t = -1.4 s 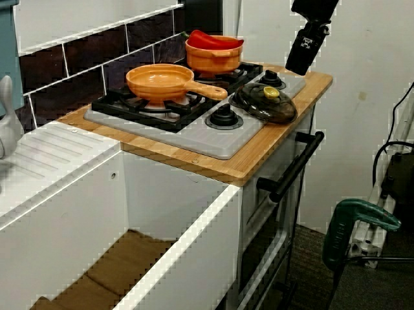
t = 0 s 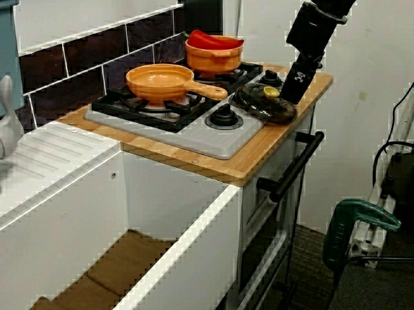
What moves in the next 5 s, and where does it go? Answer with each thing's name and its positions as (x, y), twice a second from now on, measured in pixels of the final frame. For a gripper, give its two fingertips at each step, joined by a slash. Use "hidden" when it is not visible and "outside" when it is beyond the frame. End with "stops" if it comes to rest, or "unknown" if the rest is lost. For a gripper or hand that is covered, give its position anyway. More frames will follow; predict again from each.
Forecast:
glass lid with yellow knob: (267, 103) (267, 103) (267, 103) (267, 102) (267, 100) (268, 101) (257, 84) (245, 62) (221, 49) (181, 49) (141, 49)
black robot gripper: (287, 101)/(295, 92) (282, 100)/(290, 92) (276, 99)/(284, 91) (271, 98)/(279, 92) (268, 98)/(274, 92) (268, 98)/(274, 93) (258, 80)/(264, 76) (245, 57)/(252, 54) (221, 44)/(229, 41) (180, 43)/(189, 40) (138, 43)/(150, 40)

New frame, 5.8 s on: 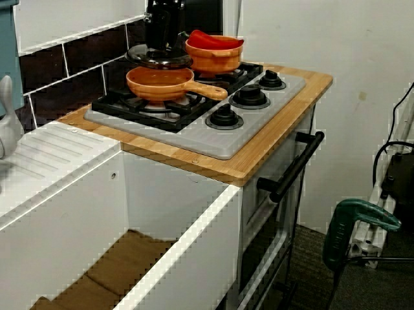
glass lid with yellow knob: (159, 56) (160, 58) (161, 61) (162, 63) (158, 61) (162, 64) (166, 67) (167, 69) stops
orange frying pan: (168, 84) (168, 84) (169, 83) (169, 83) (169, 83) (172, 82) (175, 81) (176, 81) stops
black robot gripper: (155, 50)/(168, 47) (155, 52)/(168, 49) (155, 54)/(169, 51) (155, 56)/(170, 53) (151, 54)/(166, 51) (156, 57)/(170, 54) (161, 60)/(174, 57) (162, 61)/(175, 59) (160, 63)/(174, 59) (162, 63)/(177, 58) (164, 63)/(180, 56)

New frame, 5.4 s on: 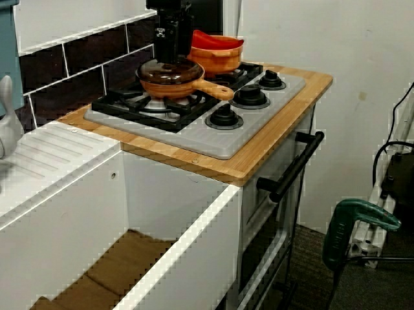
black robot gripper: (165, 63)/(183, 55) (170, 40)/(190, 36) (193, 34)/(211, 30) (214, 32)/(229, 28) (208, 31)/(223, 27) (205, 32)/(219, 28) (205, 35)/(218, 32) (207, 43)/(218, 39) (208, 51)/(219, 45) outside outside

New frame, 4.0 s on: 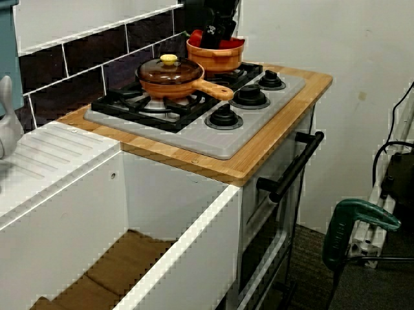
black robot gripper: (208, 51)/(219, 45) outside outside outside outside outside outside outside outside (160, 5)/(183, 9) (169, 6)/(188, 8)

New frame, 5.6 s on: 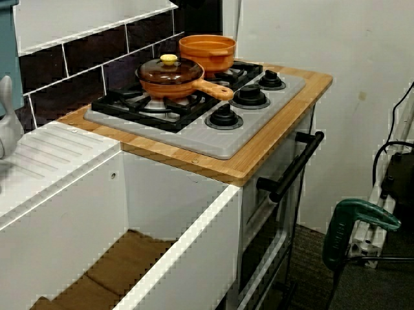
red chili pepper: hidden (200, 0) (208, 5) (219, 10) (214, 26) (206, 41) stops
black robot gripper: (181, 6)/(196, 7) (183, 9)/(197, 8) (195, 17)/(209, 16) (209, 27)/(224, 27) (203, 32)/(221, 31) (195, 33)/(215, 31) (196, 29)/(216, 26) (197, 26)/(217, 24) (199, 25)/(218, 22) (199, 32)/(215, 28) (198, 44)/(209, 39)

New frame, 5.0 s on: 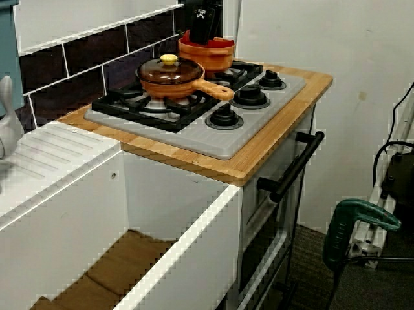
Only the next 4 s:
red chili pepper: (204, 39) (204, 39) (204, 39) (204, 39) (201, 39) (196, 38) (196, 29) (198, 18) (201, 7)
orange pot: (206, 55) (206, 55) (206, 55) (206, 55) (202, 55) (198, 54) (198, 46) (199, 36) (202, 26)
black robot gripper: (198, 44)/(209, 39) (196, 49)/(207, 43) (194, 53)/(205, 46) (193, 56)/(204, 47) (191, 57)/(201, 49) (190, 58)/(197, 52) (190, 49)/(196, 44) (191, 38)/(197, 34) (192, 27)/(199, 23)

